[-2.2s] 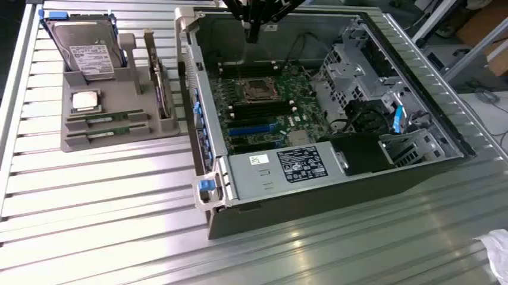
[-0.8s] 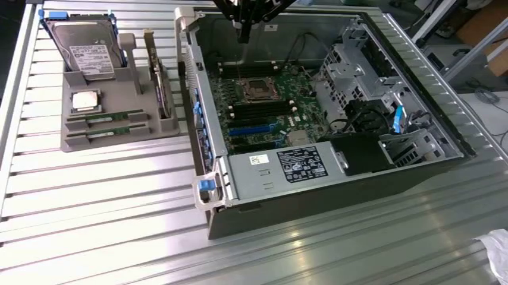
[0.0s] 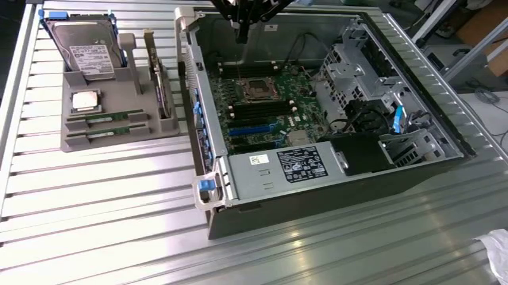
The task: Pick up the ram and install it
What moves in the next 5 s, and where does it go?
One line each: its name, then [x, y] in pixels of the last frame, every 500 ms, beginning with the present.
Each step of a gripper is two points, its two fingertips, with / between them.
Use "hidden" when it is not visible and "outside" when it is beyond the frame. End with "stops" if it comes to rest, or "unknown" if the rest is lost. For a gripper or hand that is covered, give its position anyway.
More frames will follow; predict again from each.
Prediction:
black robot gripper: [238, 43]/[245, 43] [236, 43]/[243, 43] [235, 43]/[241, 43] [233, 43]/[239, 43] [231, 43]/[237, 43] [228, 43]/[234, 43] [226, 43]/[233, 43] [225, 43]/[231, 43] [223, 43]/[229, 43] [221, 43]/[227, 43] [218, 44]/[224, 44]

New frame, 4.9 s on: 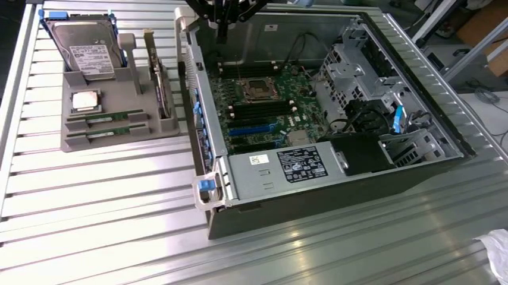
black robot gripper: [218, 44]/[225, 44] [215, 44]/[222, 44] [213, 44]/[219, 44] [210, 44]/[216, 44] [205, 44]/[211, 44] [200, 44]/[206, 44] [195, 44]/[201, 44] [190, 44]/[196, 44] [186, 44]/[192, 44] [182, 45]/[188, 45] [178, 45]/[185, 45]

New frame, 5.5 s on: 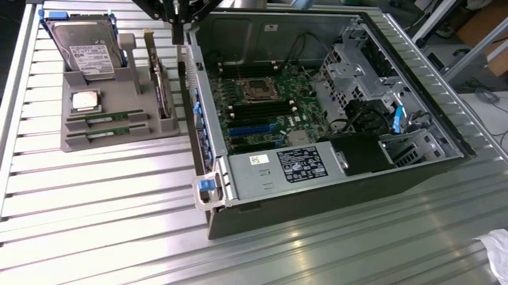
black robot gripper: [175, 45]/[181, 45] [171, 45]/[177, 45] [168, 45]/[174, 45] [165, 45]/[171, 45] [163, 45]/[169, 45] [161, 45]/[167, 45] [158, 45]/[165, 45] [156, 45]/[163, 45] [155, 45]/[161, 45] stops

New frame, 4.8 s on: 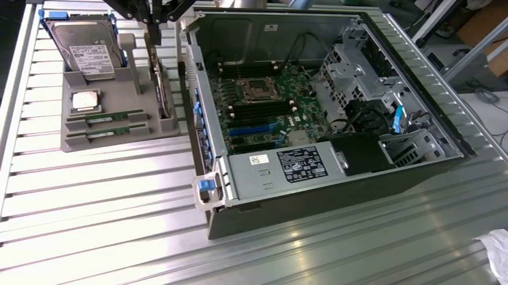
black robot gripper: [152, 45]/[159, 45] [151, 45]/[157, 45] [149, 45]/[155, 45] [146, 45]/[153, 45] [143, 45]/[150, 45] [140, 45]/[147, 45] [136, 45]/[143, 45] [131, 45]/[138, 45] [125, 46]/[131, 46] [117, 46]/[123, 46] [112, 46]/[118, 46]

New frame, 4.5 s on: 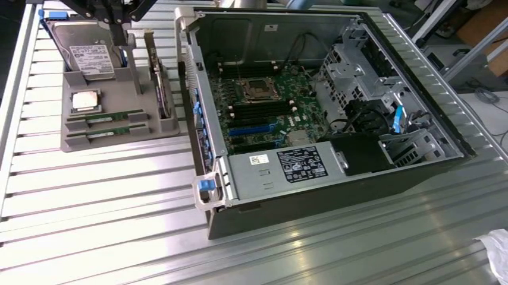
black robot gripper: [117, 46]/[123, 46] [112, 46]/[118, 46] [104, 46]/[110, 46] stops

